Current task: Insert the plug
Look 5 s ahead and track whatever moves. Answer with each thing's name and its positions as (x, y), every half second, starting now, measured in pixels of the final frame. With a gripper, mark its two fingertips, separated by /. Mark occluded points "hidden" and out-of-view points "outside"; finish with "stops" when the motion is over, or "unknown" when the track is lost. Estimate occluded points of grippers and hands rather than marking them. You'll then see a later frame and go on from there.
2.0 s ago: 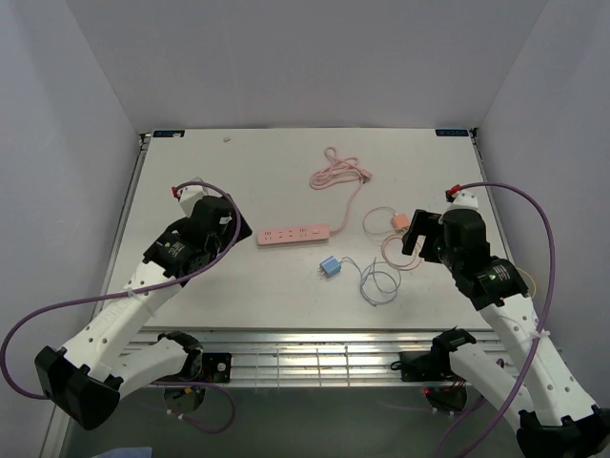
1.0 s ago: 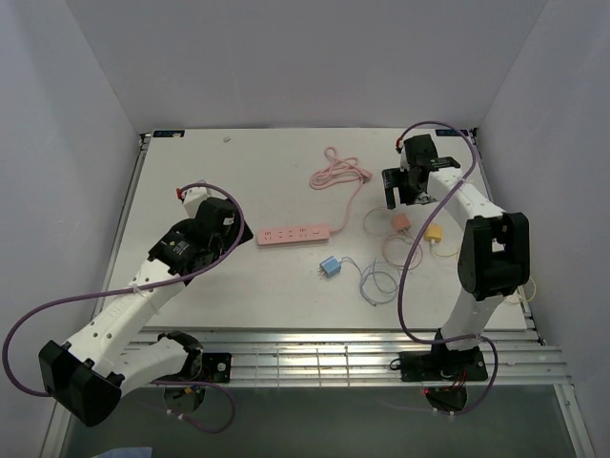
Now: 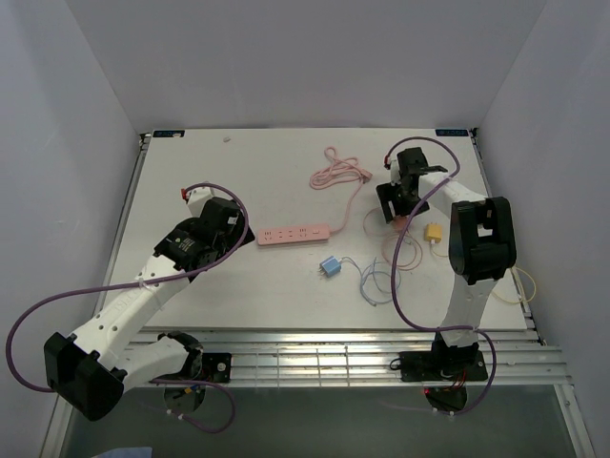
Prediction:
pink charger plug: (400, 222) (400, 223) (400, 223) hidden (330, 231) (331, 233) (329, 240) (330, 241) (330, 240) (322, 234) (293, 209)
robot's left gripper: (215, 245)/(245, 231) (215, 245)/(245, 231) (216, 245)/(246, 232) (266, 235)/(292, 231) (314, 242)/(336, 248) (309, 238)/(331, 243) (312, 231)/(334, 235) (320, 236)/(334, 239) (326, 240)/(334, 242) (319, 233)/(328, 237) (290, 201)/(298, 205)
robot's right gripper: (388, 221)/(410, 215) (388, 225)/(406, 221) (392, 225)/(405, 221) (358, 210)/(369, 199) (321, 240)/(328, 224) (321, 238)/(328, 222) (318, 247)/(324, 230) (318, 249)/(323, 232) (319, 248)/(324, 231) (315, 252)/(327, 219) (337, 226)/(352, 195)

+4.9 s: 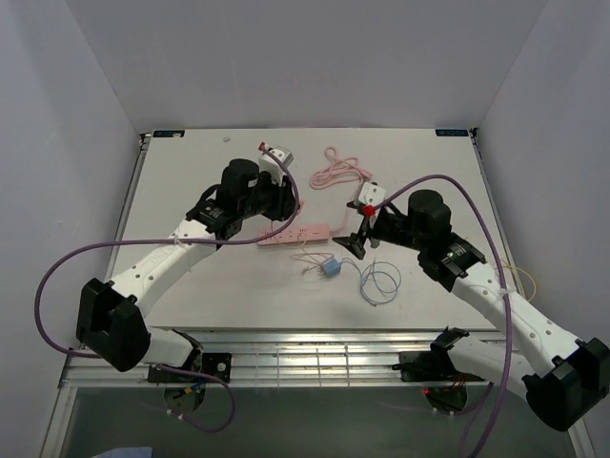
pink power strip: (294, 234) (294, 234) (294, 234) (294, 233) (298, 230) (309, 224) (308, 226) stops
pink charger plug: (295, 204) (276, 237) (262, 255) (259, 251) (269, 226) hidden (228, 146) (256, 188) (276, 219) (280, 222) (280, 222)
robot's left gripper: (292, 201)/(300, 205) (272, 232)/(281, 234) (254, 251)/(264, 250) (250, 252)/(260, 251) (274, 204)/(284, 206) (195, 105)/(206, 112) (222, 141)/(228, 150) (260, 196)/(261, 205) (275, 214)/(275, 223) (279, 217)/(278, 226) (279, 216)/(278, 225)
robot's right gripper: (332, 236)/(346, 205) (337, 228)/(343, 199) (318, 244)/(316, 217) (316, 249)/(314, 222) (320, 238)/(320, 223) (333, 232)/(333, 218) (331, 233)/(330, 219) (329, 236)/(328, 223) stops

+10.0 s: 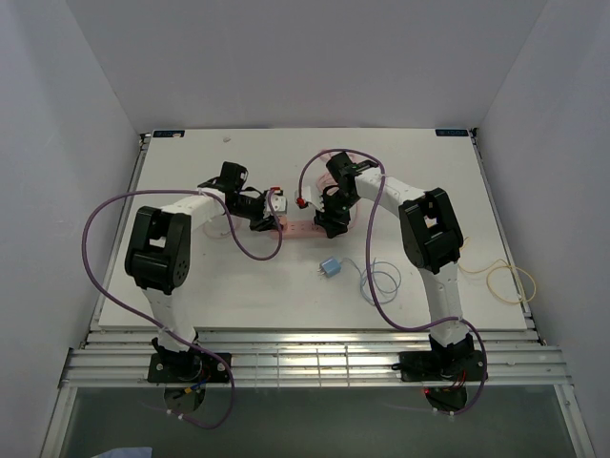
robot's left gripper: (281, 222)/(280, 231) (281, 223)/(280, 231) (282, 223)/(281, 231) (282, 222)/(281, 230) (272, 228)/(271, 242) (266, 229)/(265, 249) (262, 181)/(269, 206) (242, 128)/(270, 140) (291, 232)/(317, 239) (323, 247)/(342, 267) (327, 258)/(344, 278)
robot's right gripper: (328, 237)/(327, 225) (328, 237)/(327, 225) (328, 237)/(327, 225) (328, 237)/(327, 225) (328, 238)/(327, 225) (327, 238)/(326, 225) (311, 235)/(310, 209) (342, 212)/(370, 196) (361, 251)/(391, 248) (365, 250)/(395, 248) (365, 250)/(395, 245)

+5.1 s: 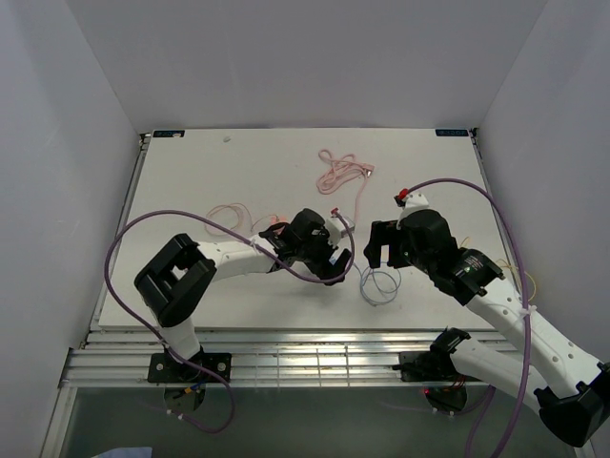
blue charger plug: (330, 267) (334, 268) (335, 257) (340, 231) (341, 233) (342, 233) (342, 235) (344, 232) (346, 233) (350, 215) (350, 188)
robot's left gripper: (326, 259)/(343, 278) (326, 266)/(335, 276) (327, 257)/(336, 267) (334, 230)/(344, 242) (336, 232)/(345, 245) (338, 232)/(347, 245) (340, 233)/(349, 247) (342, 231)/(352, 244) (343, 232)/(352, 246) (302, 230)/(330, 243) (232, 227)/(258, 213)
robot's right gripper: (365, 250)/(396, 245) (365, 251)/(395, 245) (359, 252)/(387, 245) (347, 240)/(371, 236) (338, 235)/(361, 235) (340, 232)/(358, 234) (339, 227)/(353, 229) (341, 228)/(350, 229) (342, 228)/(349, 228) (348, 218)/(357, 218) (334, 174)/(344, 174)

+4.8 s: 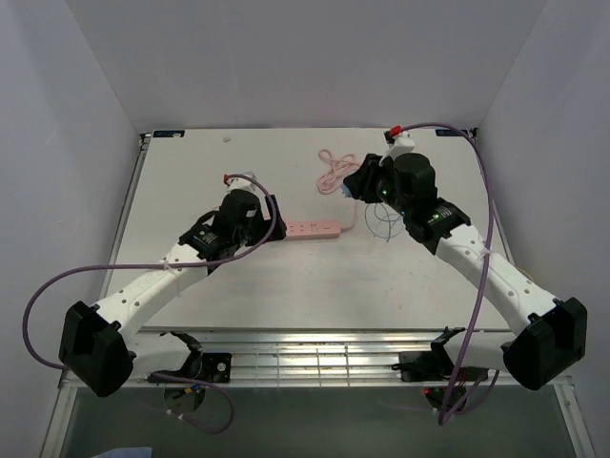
robot's left gripper: (254, 231)/(283, 225) (230, 234)/(250, 217) (243, 246)/(259, 232) (258, 236)/(268, 229) (261, 236)/(268, 230) (266, 232)/(271, 229) (270, 230)/(272, 229) stops
robot's right gripper: (345, 180)/(355, 180) (326, 184)/(336, 183) (319, 188)/(328, 187) (314, 194)/(324, 193) (306, 205)/(315, 203) (305, 204)/(315, 203) (301, 214)/(310, 213) (300, 215)/(309, 214) (299, 215)/(309, 214) (299, 216)/(308, 216) (299, 221)/(308, 221)

